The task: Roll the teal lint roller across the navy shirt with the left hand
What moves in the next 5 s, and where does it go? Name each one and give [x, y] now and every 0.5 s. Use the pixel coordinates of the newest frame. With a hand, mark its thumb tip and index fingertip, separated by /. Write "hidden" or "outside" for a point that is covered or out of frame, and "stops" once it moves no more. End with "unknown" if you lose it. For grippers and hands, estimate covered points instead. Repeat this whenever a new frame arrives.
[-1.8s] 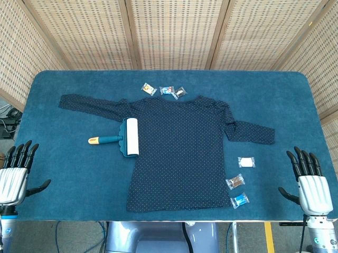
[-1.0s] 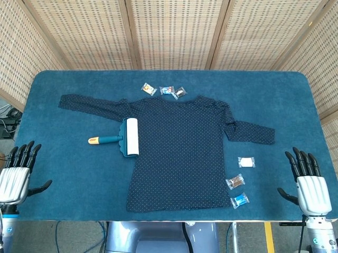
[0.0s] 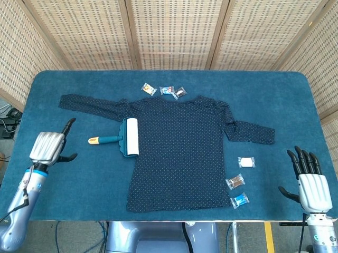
teal lint roller: [121, 138] [121, 138] [121, 138] [121, 138] [121, 138] [121, 138] [122, 139] [123, 137] [122, 135] [128, 135] [133, 140]
left robot hand: [77, 154]/[74, 119] [89, 139]/[89, 126] [97, 140]/[97, 128] [104, 142]/[105, 130] [107, 144]/[108, 133] [110, 145]/[112, 135] [112, 146]/[114, 137] [112, 144]/[115, 136] [111, 140]/[117, 132] [112, 128]/[124, 131] [116, 124]/[129, 133]
right robot hand: [279, 187]/[288, 151] [282, 186]/[292, 149] [283, 184]/[294, 148] [285, 183]/[297, 147] [286, 183]/[299, 147] [286, 183]/[300, 146] [287, 182]/[301, 146] [288, 182]/[303, 146] [291, 181]/[307, 145] [293, 180]/[311, 144] [293, 181]/[312, 144]

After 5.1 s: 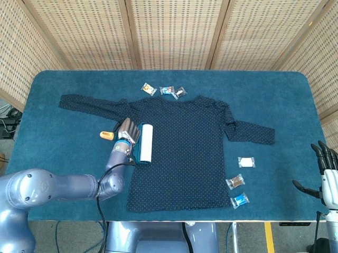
teal lint roller: [134, 142] [143, 143] [156, 145] [154, 147] [140, 147] [151, 148] [162, 146] [150, 140] [124, 135] [113, 137] [110, 140]
left robot hand: [117, 124]/[130, 133] [127, 125]/[138, 135] [141, 127]/[151, 137] [139, 128]/[149, 138] [126, 127]/[136, 138] [136, 130]/[147, 139] [146, 129]/[157, 139] [134, 133]/[144, 135] [112, 138]/[121, 125] [99, 137]/[108, 113] [86, 148]/[87, 118]
right robot hand: [293, 181]/[312, 144] [296, 180]/[316, 143] [296, 180]/[316, 143] [294, 180]/[313, 144] [291, 181]/[310, 144] [293, 181]/[312, 144] [294, 180]/[314, 144] [293, 181]/[311, 145] [290, 182]/[307, 146] [286, 183]/[302, 147] [285, 183]/[300, 147]

